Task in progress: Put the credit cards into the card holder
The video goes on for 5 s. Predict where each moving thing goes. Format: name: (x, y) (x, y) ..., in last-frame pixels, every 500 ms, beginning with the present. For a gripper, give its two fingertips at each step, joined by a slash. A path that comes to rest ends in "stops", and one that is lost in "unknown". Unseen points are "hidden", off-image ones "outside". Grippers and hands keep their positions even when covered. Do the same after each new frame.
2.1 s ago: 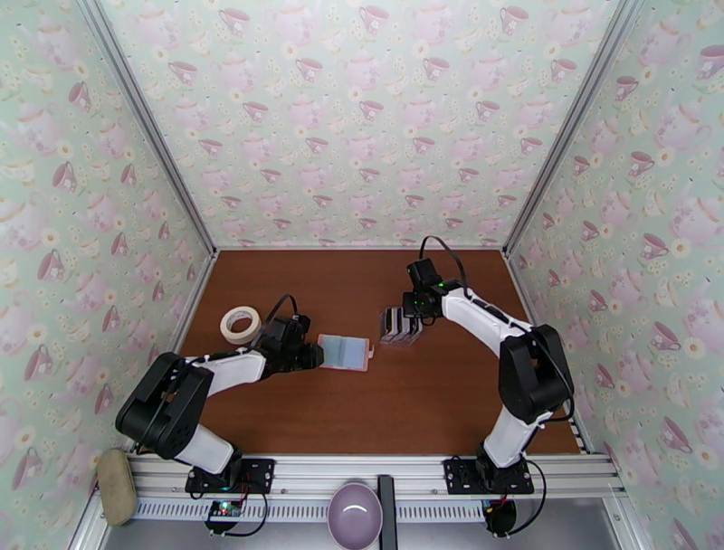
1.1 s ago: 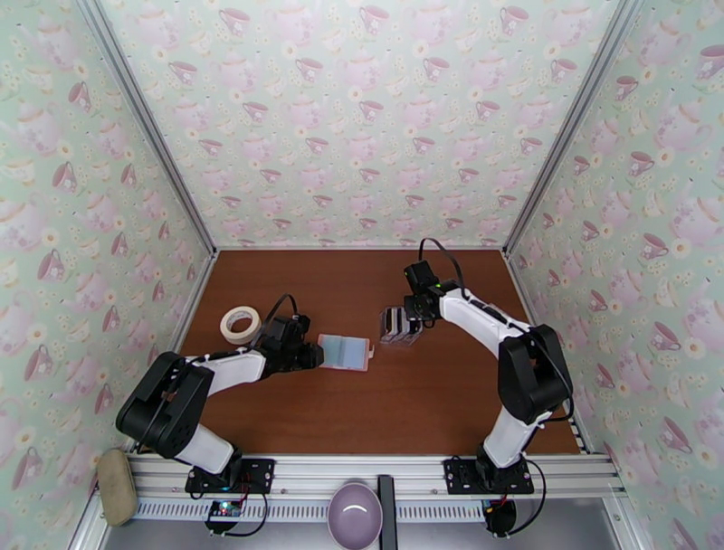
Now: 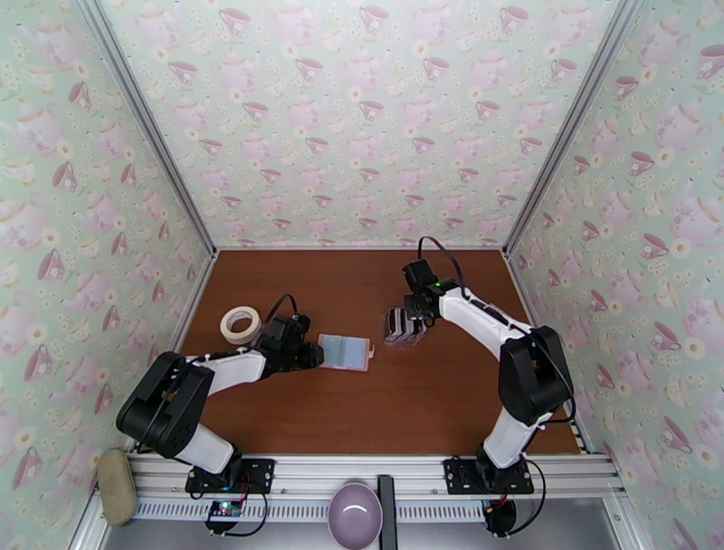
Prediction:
black credit card: (412, 324) (412, 324) (412, 320) (413, 298) (387, 316) (360, 334) (349, 344) (348, 349) stops
right gripper: (407, 318)/(414, 318) (409, 318)/(413, 318) (409, 315)/(413, 315) (409, 297)/(413, 297) (387, 312)/(390, 313) (365, 328)/(367, 330) (356, 337)/(357, 339) (354, 342)/(355, 344) stops

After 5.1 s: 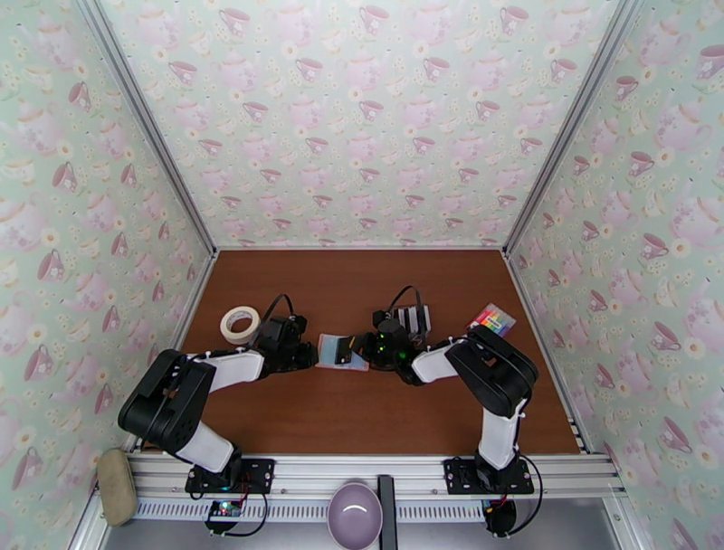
right gripper: (351, 343)/(352, 345) (346, 344)/(347, 347) (340, 345)/(342, 348) (339, 345)/(340, 349) (339, 345)/(340, 349) (339, 345)/(340, 349) (334, 346)/(335, 350) stops

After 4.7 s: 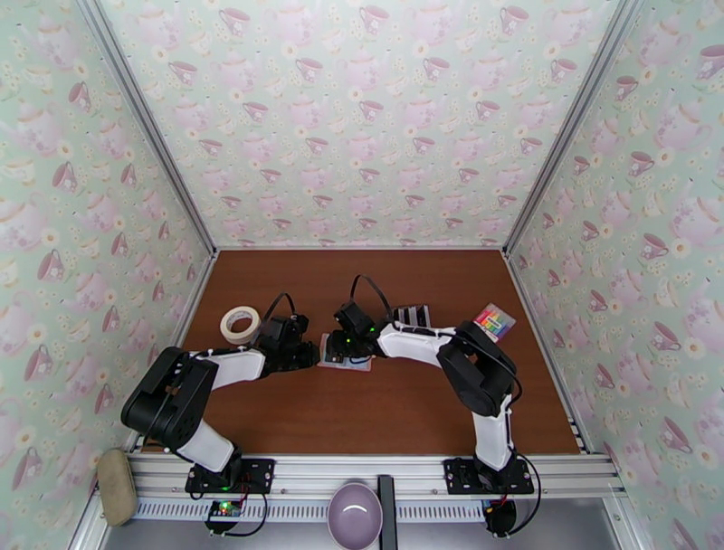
right gripper: (330, 344)/(331, 347) (334, 345)/(335, 349) (332, 344)/(333, 348) (331, 344)/(332, 347) (329, 343)/(330, 346) (340, 339)/(341, 343) (357, 344)/(358, 347) (362, 346)/(364, 351) (361, 346)/(364, 350) (363, 343)/(366, 346) (365, 336)/(366, 340)

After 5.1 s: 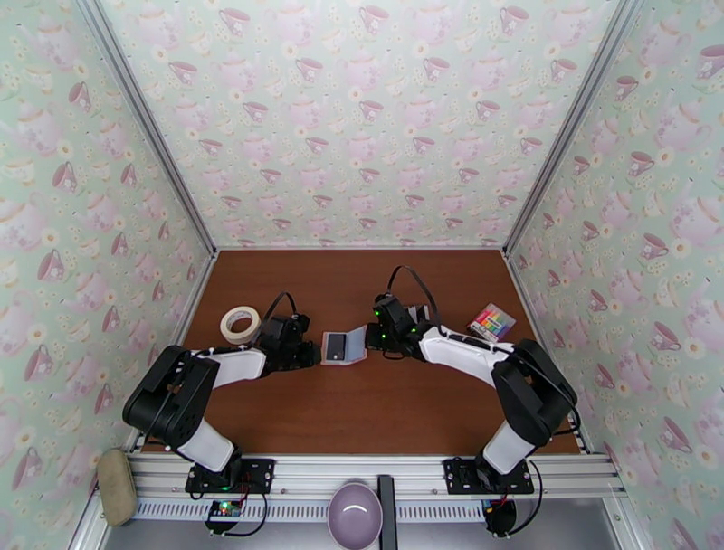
left gripper: (321, 353)/(320, 356) (321, 353)/(320, 356) (321, 353)/(320, 356) (321, 353)/(320, 356) (321, 353)/(320, 356) (321, 353)/(320, 356) (321, 353)/(320, 356) (304, 353)/(305, 356) (315, 360)/(315, 363) (319, 359)/(319, 363) (320, 354)/(320, 358)
right gripper: (365, 335)/(366, 338) (355, 332)/(356, 335) (336, 334)/(337, 337) (329, 336)/(331, 339) (322, 338)/(325, 341) (316, 336)/(320, 340) (315, 326)/(319, 330) (329, 330)/(333, 336) (328, 339)/(332, 344) stops

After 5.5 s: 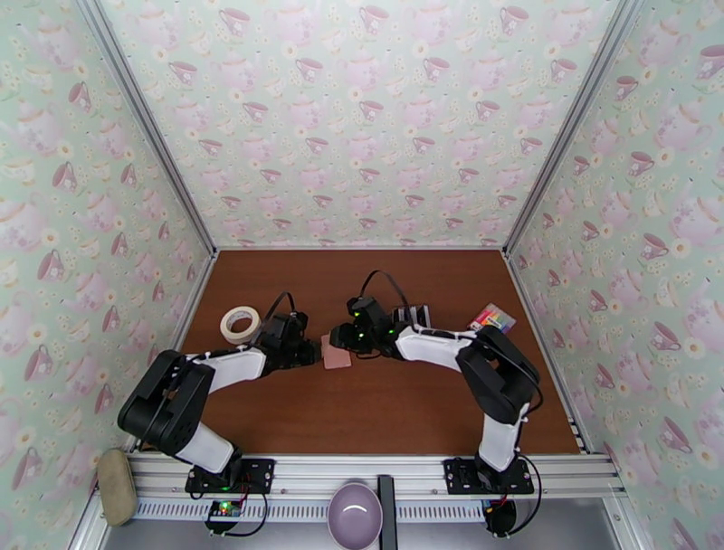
pink card holder: (336, 351) (337, 350) (337, 349) (335, 347) (335, 344) (336, 341) (337, 341) (341, 339) (352, 326) (347, 352) (346, 349)
left gripper: (320, 349)/(320, 353) (323, 347)/(323, 351) (324, 345)/(324, 348) (324, 343)/(324, 346) (324, 341)/(324, 345) (324, 341)/(324, 345) (325, 341)/(325, 345) (324, 342)/(324, 346) (313, 349)/(315, 352) (309, 346)/(310, 350) (294, 350)/(295, 353)
right gripper: (330, 336)/(334, 341) (340, 339)/(344, 346) (339, 344)/(348, 352) (336, 342)/(347, 352) (338, 338)/(349, 353) (338, 336)/(349, 352) (340, 337)/(348, 351) (344, 337)/(348, 346) (351, 328)/(354, 335) (312, 338)/(318, 344) (277, 347)/(279, 354)

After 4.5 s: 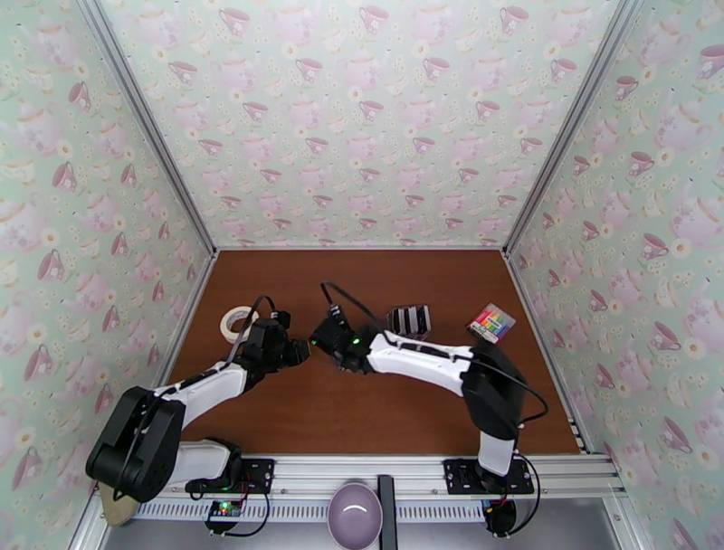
left gripper: (309, 346)/(310, 350) (294, 350)/(295, 353) (289, 348)/(290, 351) (288, 347)/(290, 351) (301, 348)/(302, 351) (316, 349)/(317, 352) (327, 353)/(327, 356) (330, 351)/(330, 355) stops
right gripper: (312, 338)/(318, 344) (277, 347)/(279, 354) (273, 346)/(275, 353) (272, 347)/(274, 354) (291, 338)/(295, 345) (316, 327)/(321, 334) (345, 346)/(348, 351) (350, 340)/(352, 344) (354, 342)/(357, 347) stops

